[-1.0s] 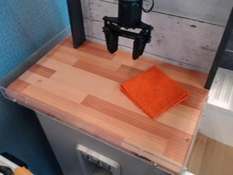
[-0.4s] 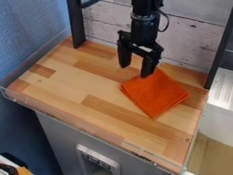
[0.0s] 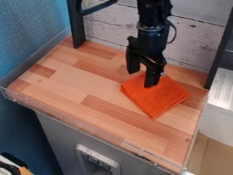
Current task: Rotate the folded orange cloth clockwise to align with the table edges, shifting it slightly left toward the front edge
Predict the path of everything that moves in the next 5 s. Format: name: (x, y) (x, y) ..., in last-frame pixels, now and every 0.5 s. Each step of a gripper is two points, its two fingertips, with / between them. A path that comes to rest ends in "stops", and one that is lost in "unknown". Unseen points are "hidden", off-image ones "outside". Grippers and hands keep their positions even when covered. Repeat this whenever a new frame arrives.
folded orange cloth: (154, 92) (154, 92) (154, 92) (154, 92) (154, 92) (151, 94) (141, 100) (138, 102) stops
black robot gripper: (133, 73)/(149, 87) (145, 81)/(156, 95) (154, 87)/(159, 93) (159, 94)/(161, 97) (159, 98)/(161, 99) (156, 101)/(159, 102) (145, 102)/(154, 105) (136, 97)/(158, 105) (134, 94)/(161, 103) (133, 91)/(160, 99) (134, 87)/(159, 95)

